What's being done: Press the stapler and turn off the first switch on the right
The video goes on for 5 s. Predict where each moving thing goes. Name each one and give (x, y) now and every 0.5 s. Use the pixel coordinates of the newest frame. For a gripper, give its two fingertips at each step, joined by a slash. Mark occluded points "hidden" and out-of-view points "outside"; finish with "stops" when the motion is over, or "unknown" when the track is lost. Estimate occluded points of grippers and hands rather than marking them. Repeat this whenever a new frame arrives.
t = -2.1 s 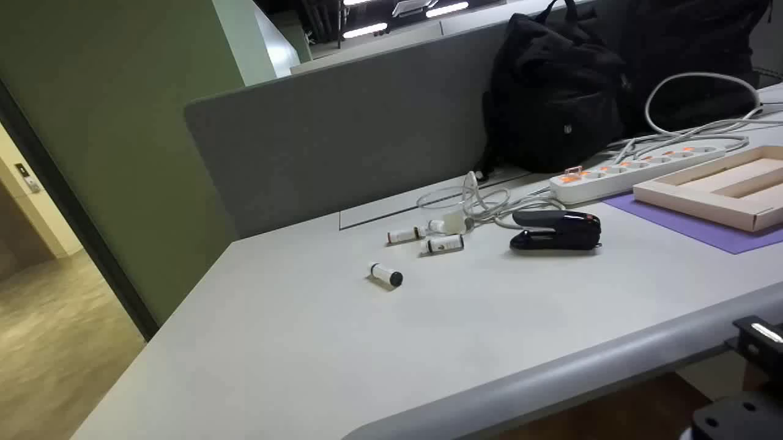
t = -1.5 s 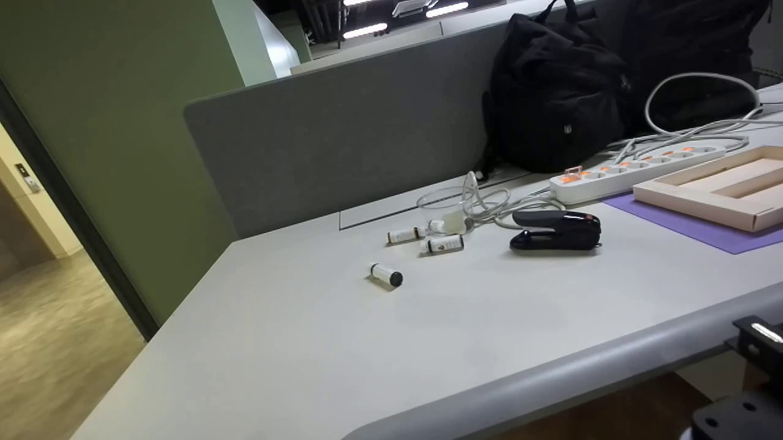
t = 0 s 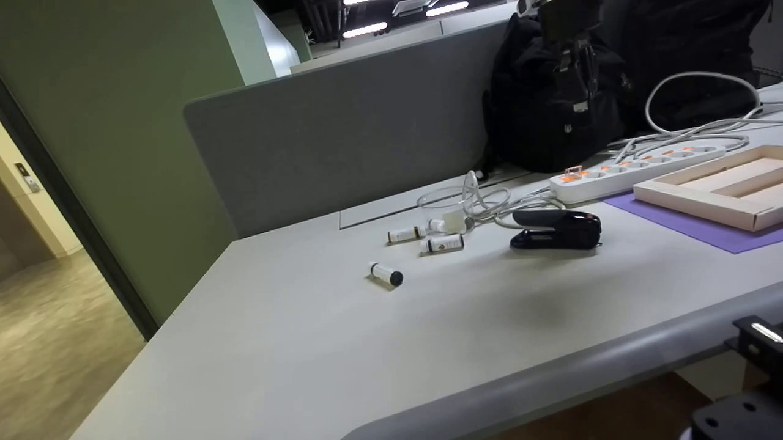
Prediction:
black robot gripper: (584, 121)/(591, 108) (568, 143)/(573, 133) (553, 166)/(554, 159) (537, 188)/(535, 185) (520, 206)/(519, 203) (526, 219)/(525, 215) (531, 223)/(530, 219) (533, 217)/(532, 214) (534, 172)/(532, 168) (573, 114)/(571, 111) (640, 96)/(637, 94)

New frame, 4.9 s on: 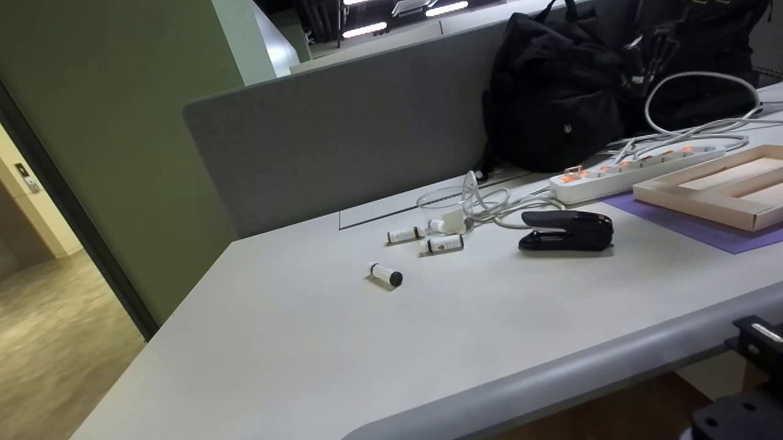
black robot gripper: (637, 94)/(635, 92) (657, 109)/(654, 106) (669, 122)/(667, 119) (678, 134)/(676, 131) (688, 145)/(685, 143) (688, 146)/(686, 144) (689, 147)/(687, 145) (689, 148)/(687, 146) (680, 150)/(678, 148) (681, 147)/(678, 145) (681, 144)/(679, 141)

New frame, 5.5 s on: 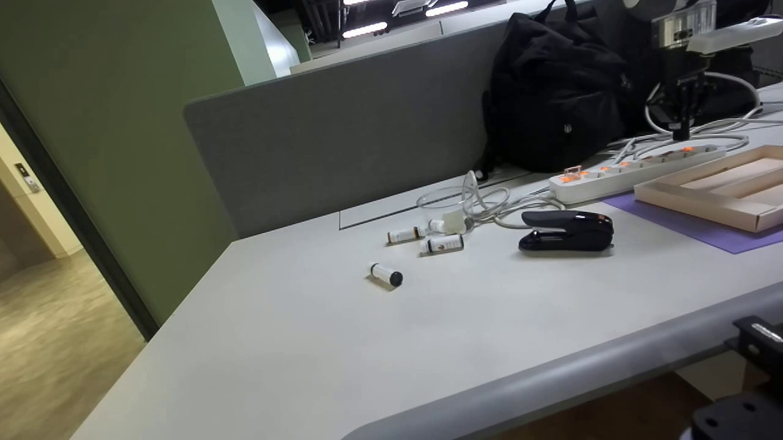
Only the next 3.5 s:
black robot gripper: (681, 141)/(679, 138) (686, 143)/(684, 141) (690, 146)/(687, 143) (688, 147)/(685, 144) (689, 148)/(686, 145) (688, 149)/(686, 146) (683, 151)/(681, 149) (658, 114)/(656, 111)

